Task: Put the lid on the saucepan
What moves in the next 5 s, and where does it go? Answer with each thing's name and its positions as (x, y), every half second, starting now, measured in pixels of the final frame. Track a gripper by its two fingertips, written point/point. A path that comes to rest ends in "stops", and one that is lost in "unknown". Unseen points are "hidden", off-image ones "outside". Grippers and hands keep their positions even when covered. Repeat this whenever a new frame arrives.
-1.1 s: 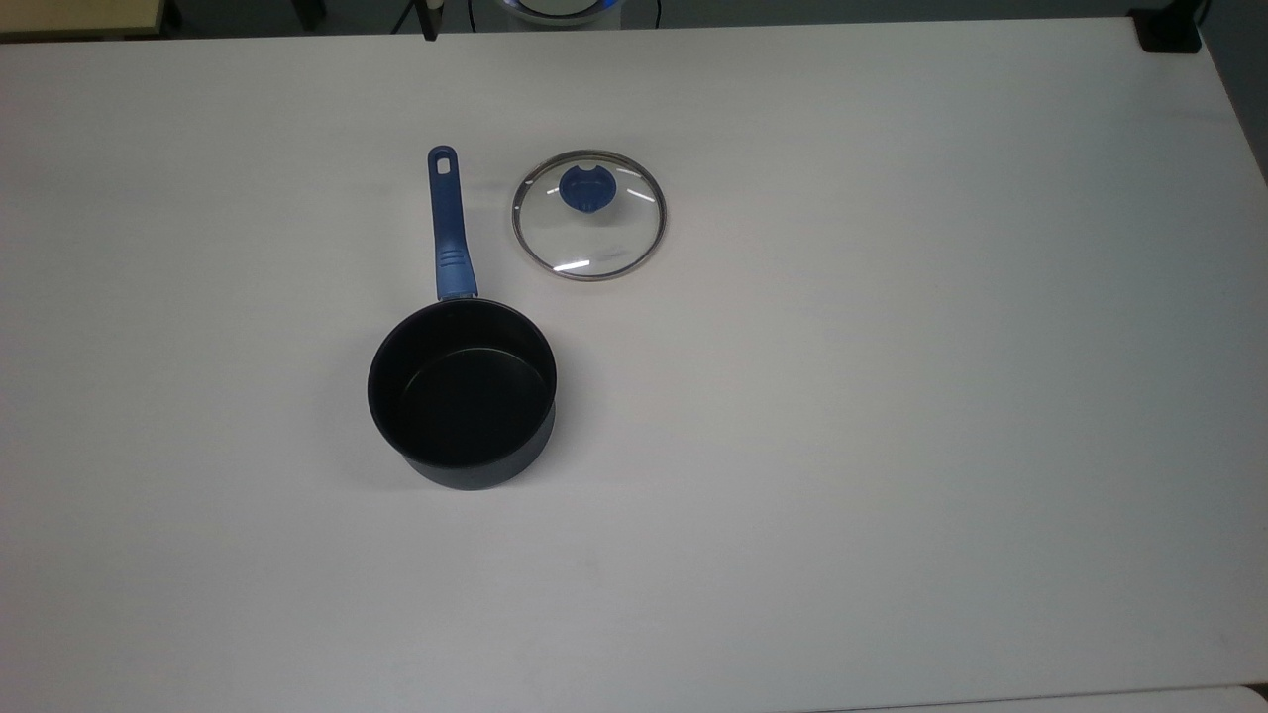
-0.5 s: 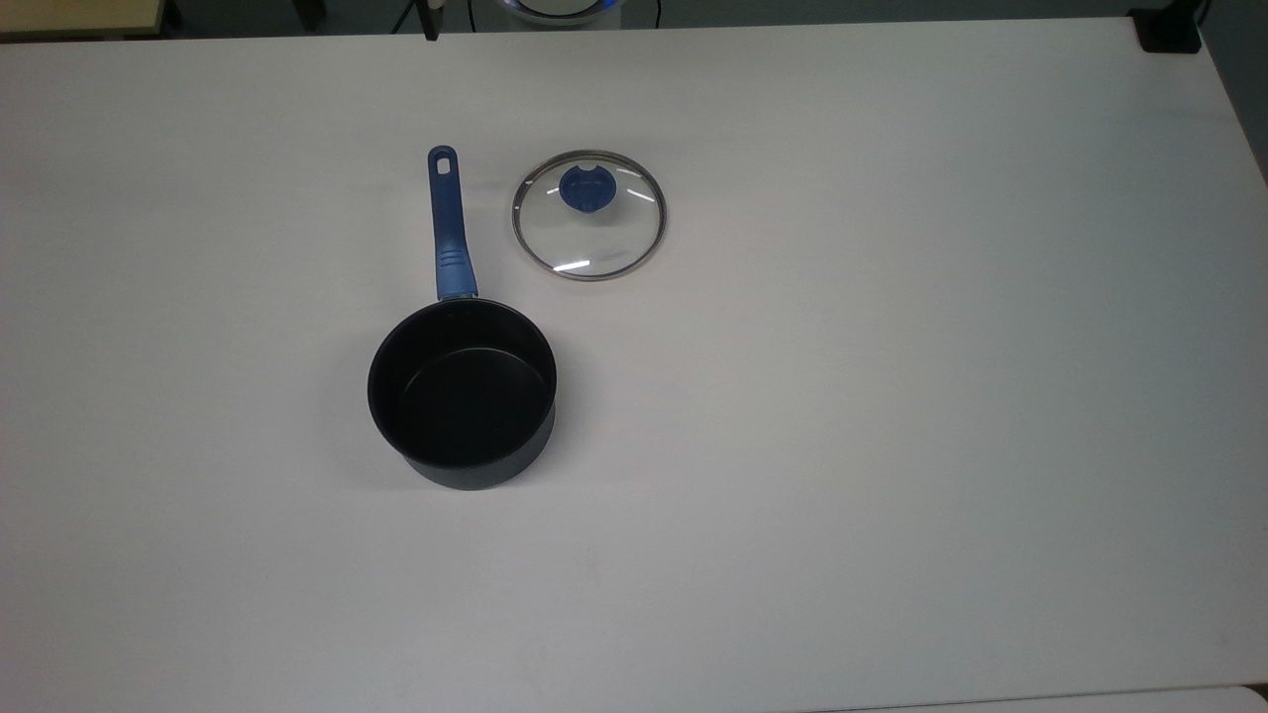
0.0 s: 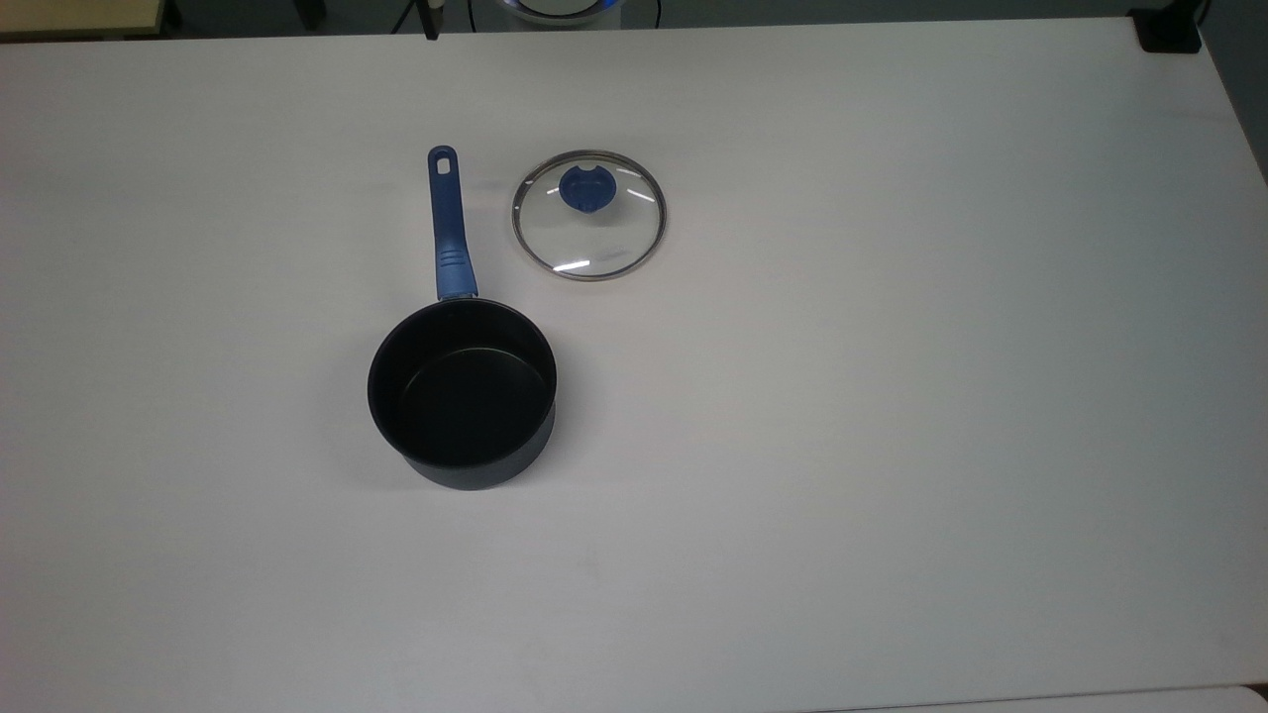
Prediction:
glass lid with blue knob: (588, 212) (588, 212) (588, 212) (588, 212) (590, 212) (592, 212) (596, 210) (583, 153) (474, 117) (435, 247) (438, 329)
gripper: (320, 28)/(429, 35) (381, 47)/(486, 39) (511, 92)/(602, 83) (534, 163)/(615, 160) (546, 173)/(626, 176) (565, 192)/(638, 196) (575, 194)/(630, 197) (555, 130)/(615, 128) (433, 92)/(501, 95) (400, 216)/(459, 243) (418, 285)/(464, 324)

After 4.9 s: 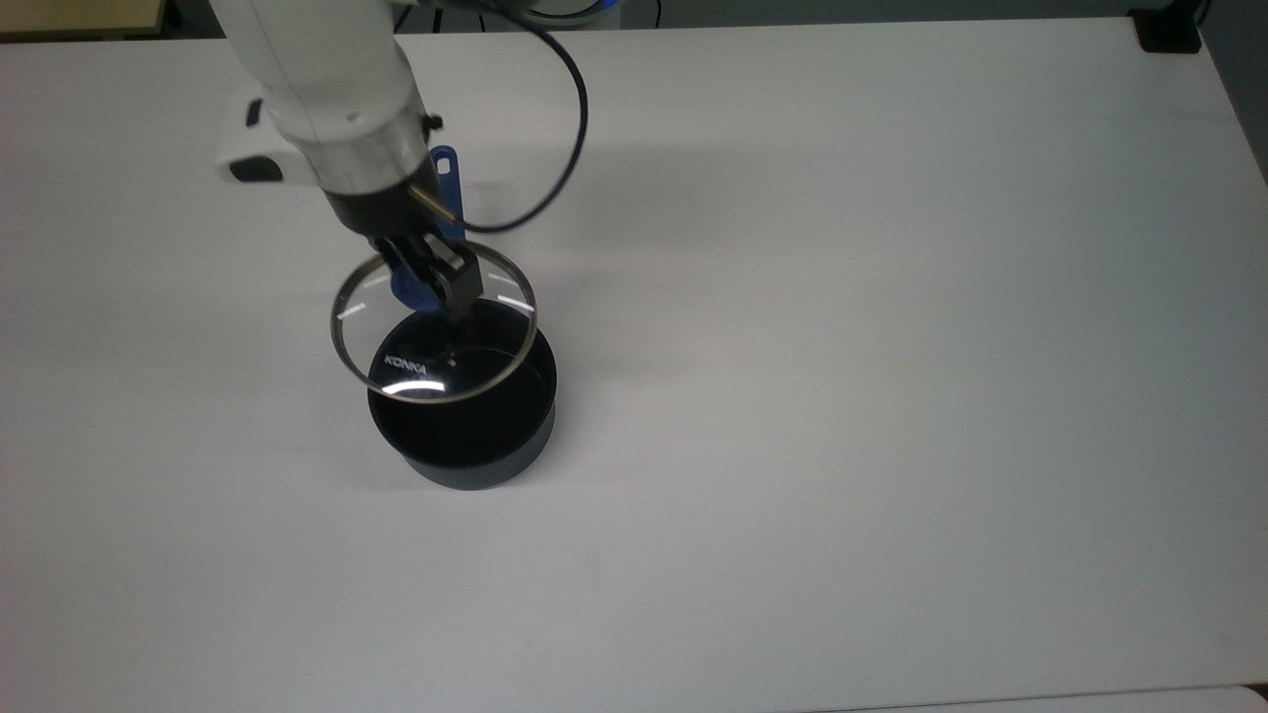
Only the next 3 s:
glass lid with blue knob: (432, 317) (463, 375) stops
gripper: (408, 273)/(456, 311) (447, 334)/(489, 376) (443, 342)/(487, 384) (434, 334)/(493, 390) (421, 284)/(489, 346) (366, 82)/(448, 135) (359, 29)/(469, 42)

